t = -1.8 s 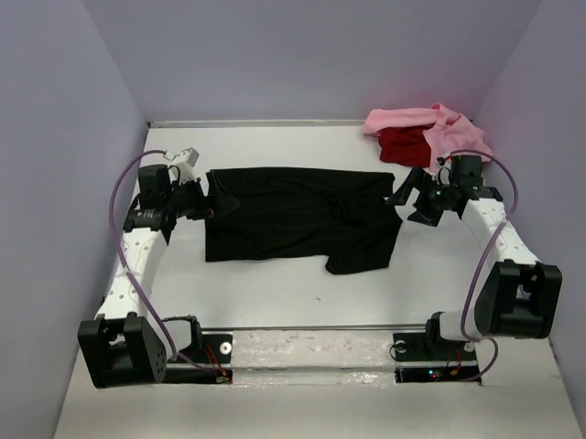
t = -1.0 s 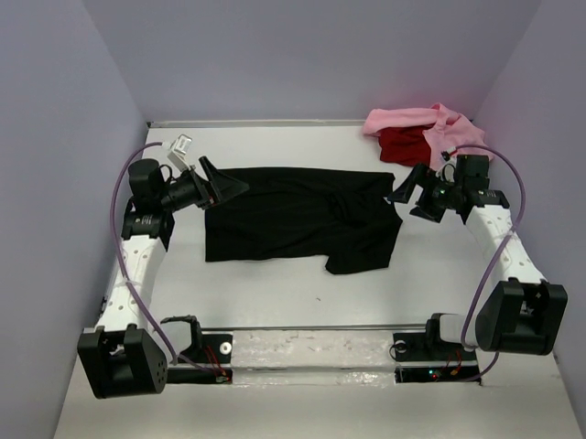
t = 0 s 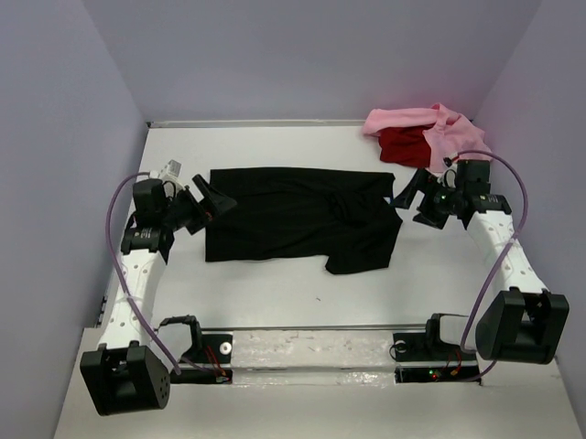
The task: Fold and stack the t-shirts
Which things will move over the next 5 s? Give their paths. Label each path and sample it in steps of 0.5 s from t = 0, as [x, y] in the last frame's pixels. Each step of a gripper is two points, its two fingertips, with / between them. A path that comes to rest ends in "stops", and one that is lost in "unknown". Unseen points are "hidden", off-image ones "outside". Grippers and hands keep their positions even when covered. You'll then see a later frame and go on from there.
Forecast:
robot's left gripper: [216, 216]/[234, 202] [206, 260]/[225, 239] [207, 269]/[223, 246] [199, 266]/[213, 243] [208, 263]/[214, 251] [210, 257]/[211, 255] [210, 260]/[212, 257] [211, 259]/[211, 259] [211, 258]/[211, 258] [209, 255]/[209, 255] [200, 252]/[200, 252]
robot's right gripper: [391, 204]/[413, 217] [383, 229]/[401, 245] [378, 238]/[394, 256] [378, 237]/[393, 254] [378, 237]/[391, 253] [378, 239]/[391, 254] [382, 242]/[397, 257] [383, 244]/[396, 256] [387, 249]/[387, 249] [400, 234]/[400, 234] [398, 244]/[398, 244]

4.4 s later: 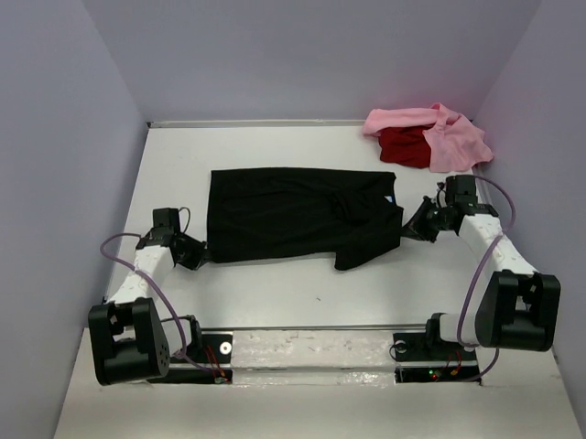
black t-shirt: [304, 215] [302, 215] [299, 211] [296, 206] [293, 200] [292, 196] [295, 195] [297, 193] [298, 190] [298, 192] [298, 206]
robot's left gripper: [209, 257]/[209, 257] [202, 255]/[202, 255] [191, 243]/[191, 243] [190, 231]/[190, 231] [186, 206]/[186, 206] [193, 192]/[193, 192] [203, 188]/[203, 188] [204, 192]/[204, 192] [206, 196]/[206, 196] [205, 199]/[205, 199] [203, 208]/[203, 208]
robot's right gripper: [399, 233]/[399, 233] [398, 245]/[398, 245] [398, 242]/[398, 242] [398, 219]/[398, 219] [397, 204]/[397, 204] [396, 189]/[396, 189] [395, 188]/[395, 188] [384, 188]/[384, 188] [386, 179]/[386, 179] [386, 186]/[386, 186] [388, 201]/[388, 201]

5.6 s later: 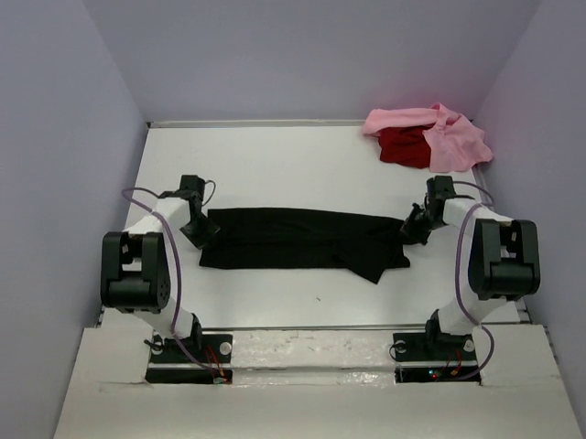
black t-shirt: [305, 241] [306, 250] stops
robot's left gripper: [212, 248]/[212, 248] [208, 255]/[208, 255] [209, 248]/[209, 248] [210, 243]/[210, 243] [205, 246]/[225, 227] [213, 219]/[233, 199] [265, 235]/[265, 235] [300, 243]/[300, 243] [320, 264]/[320, 264] [320, 258]/[320, 258] [316, 260]/[316, 260]
robot's right gripper: [398, 243]/[398, 243] [402, 256]/[402, 256] [402, 257]/[402, 257] [402, 256]/[402, 256] [402, 256]/[402, 256] [402, 255]/[402, 255] [401, 252]/[401, 252] [400, 252]/[400, 252] [400, 251]/[400, 251] stops

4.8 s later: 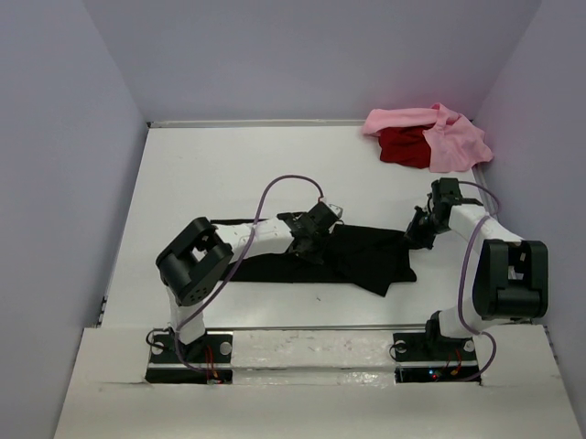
black t-shirt: [308, 254] [308, 254] [308, 254] [308, 254] [308, 254] [308, 254] [316, 248] [320, 245] [320, 244] stops
robot's left gripper: [318, 259]/[318, 259] [309, 264]/[309, 264] [309, 265]/[309, 265] [308, 265]/[308, 265] [292, 253]/[292, 253] [272, 271]/[272, 271] [280, 260]/[280, 260] [281, 258]/[281, 258] [279, 257]/[279, 257] [268, 258]/[268, 258] [267, 257]/[267, 257]
robot's right gripper: [399, 247]/[399, 247] [395, 242]/[406, 249] [386, 219]/[402, 231] [351, 239]/[371, 240] [352, 237]/[373, 237] [335, 247]/[356, 242] [330, 243]/[349, 237] [328, 254]/[346, 247] [325, 240]/[343, 233] [329, 238]/[348, 232] [334, 243]/[353, 236]

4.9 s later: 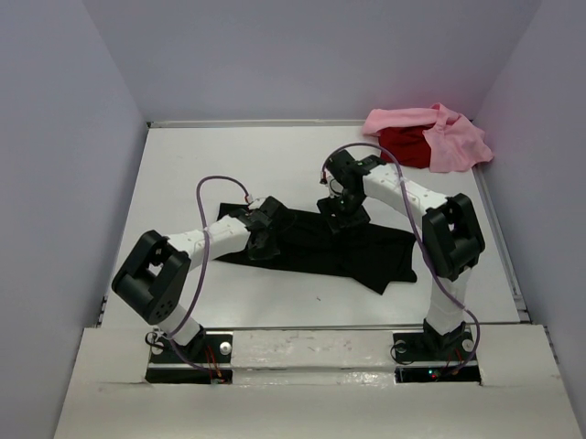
robot's right gripper: [333, 241]/[351, 235] [335, 249]/[353, 239] [342, 249]/[354, 241] [338, 249]/[348, 243] [343, 246]/[343, 246] [341, 237]/[341, 237] [340, 233]/[340, 233] [351, 222]/[351, 222] [347, 224]/[352, 222] [356, 208]/[367, 205] [381, 216]/[389, 220]

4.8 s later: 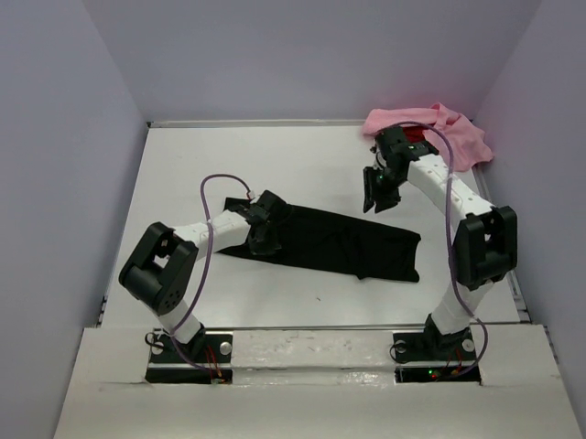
black t-shirt: [318, 241] [318, 240] [315, 239] [312, 238] [309, 235] [308, 234] [307, 233] [307, 231] stops
robot's left gripper: [270, 252]/[270, 252] [270, 251]/[270, 251] [266, 248]/[266, 248] [262, 246]/[262, 246] [257, 244]/[257, 244] stops
robot's right gripper: [367, 210]/[377, 211] [385, 221]/[390, 227] [387, 254]/[390, 262] [392, 264]/[396, 272] [391, 257]/[394, 266] [393, 237]/[396, 245] [391, 239]/[394, 247] [381, 241]/[384, 249] [380, 242]/[380, 242] [380, 228]/[380, 228] [379, 224]/[379, 224]

